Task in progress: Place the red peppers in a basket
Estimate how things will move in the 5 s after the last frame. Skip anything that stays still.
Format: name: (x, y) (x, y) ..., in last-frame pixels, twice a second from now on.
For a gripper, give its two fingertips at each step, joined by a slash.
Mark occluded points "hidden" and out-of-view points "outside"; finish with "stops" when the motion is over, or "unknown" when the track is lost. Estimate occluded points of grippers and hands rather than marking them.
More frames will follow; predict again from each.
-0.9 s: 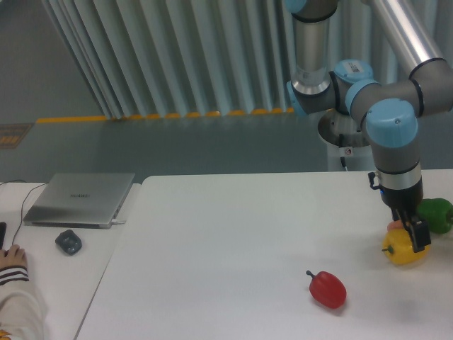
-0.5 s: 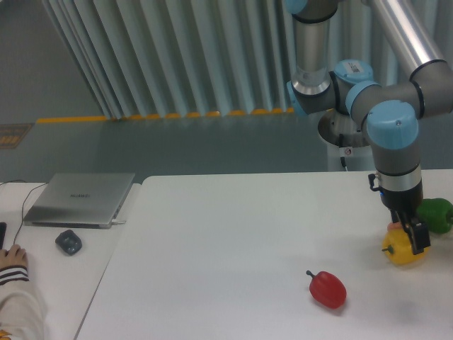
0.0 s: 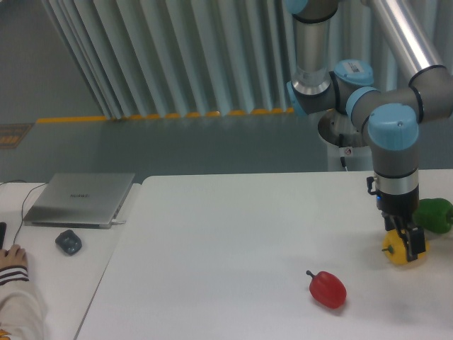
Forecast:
gripper: (412, 259)/(392, 230) (404, 264)/(382, 237) (376, 272)/(348, 246) (368, 268)/(331, 251) (377, 256)/(335, 258) (350, 262)/(311, 268) (344, 272)/(305, 277) (346, 277)/(307, 282) (349, 283)/(310, 289) (341, 288)/(317, 292) (336, 286)/(319, 289)

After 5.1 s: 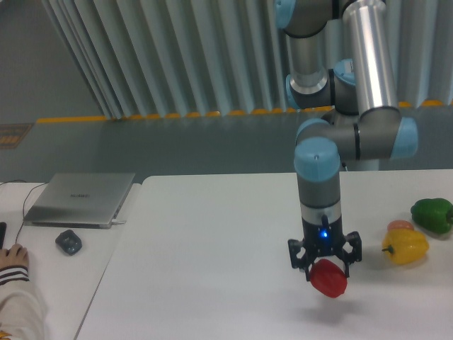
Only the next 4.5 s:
red bell pepper: (328, 278) (343, 263) (394, 262) hidden hidden hidden hidden hidden hidden hidden
gripper: (335, 282)/(318, 284) (350, 264)/(332, 262) (396, 267)/(378, 260) outside outside outside outside outside outside outside/(450, 228)

